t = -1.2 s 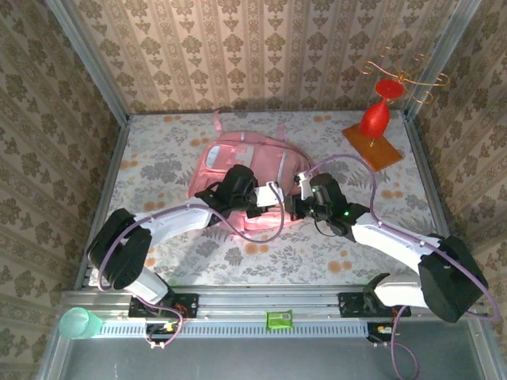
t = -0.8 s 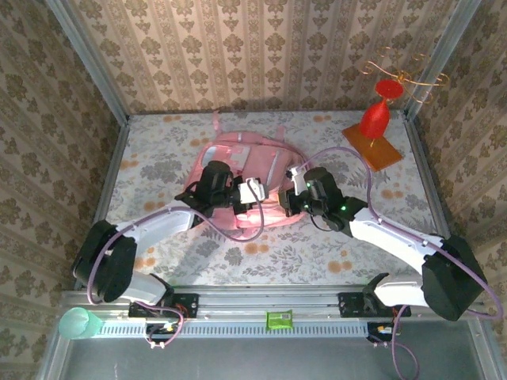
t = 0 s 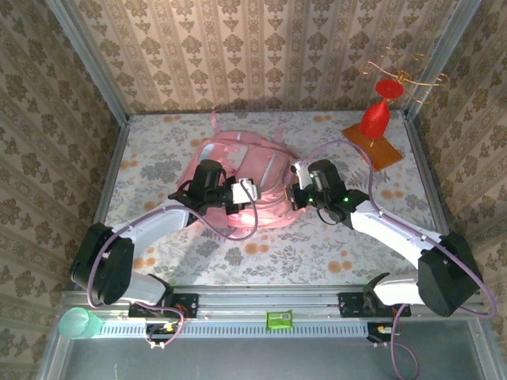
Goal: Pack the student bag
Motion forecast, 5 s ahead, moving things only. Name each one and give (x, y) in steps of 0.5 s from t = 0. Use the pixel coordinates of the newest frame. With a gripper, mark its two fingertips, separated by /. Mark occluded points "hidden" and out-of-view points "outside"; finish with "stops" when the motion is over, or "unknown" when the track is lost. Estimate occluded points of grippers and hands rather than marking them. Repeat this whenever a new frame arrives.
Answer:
pink backpack: (242, 180) (237, 177) (234, 175) (232, 174) (231, 173) (234, 175) (238, 178) (244, 181) (249, 184) (250, 187) (248, 189)
robot's left gripper: (256, 192)/(257, 194) (240, 176)/(247, 193) (259, 179)/(266, 196) (263, 191)/(263, 193) (260, 192)/(261, 193) (258, 191)/(258, 192) (248, 188)/(251, 193) (255, 185)/(262, 201) (257, 194)/(257, 195) (235, 181)/(242, 192) (262, 189)/(264, 197)
robot's right gripper: (289, 190)/(290, 189) (279, 191)/(280, 190) (275, 194)/(275, 194) (273, 196)/(274, 196) (266, 197)/(269, 196) (271, 194)/(272, 194) (280, 189)/(281, 189) (271, 200)/(272, 200) (280, 199)/(281, 199) (280, 191)/(281, 191) (269, 201)/(269, 201)

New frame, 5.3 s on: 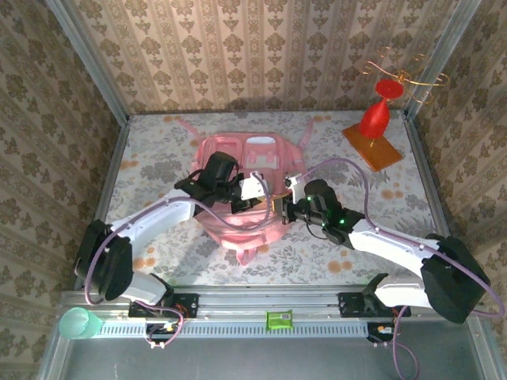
robot's left gripper: (262, 195)/(262, 196) (253, 196)/(253, 196) (258, 200)/(258, 201) (236, 162)/(249, 179) (159, 162)/(187, 165) (154, 170)/(182, 172) (153, 182)/(180, 182) (153, 180)/(180, 180) stops
robot's right gripper: (274, 200)/(275, 200) (274, 190)/(275, 190) (304, 185)/(312, 184) (337, 176)/(368, 180) (354, 189)/(383, 192) (349, 175)/(378, 178) (343, 179)/(371, 181) stops

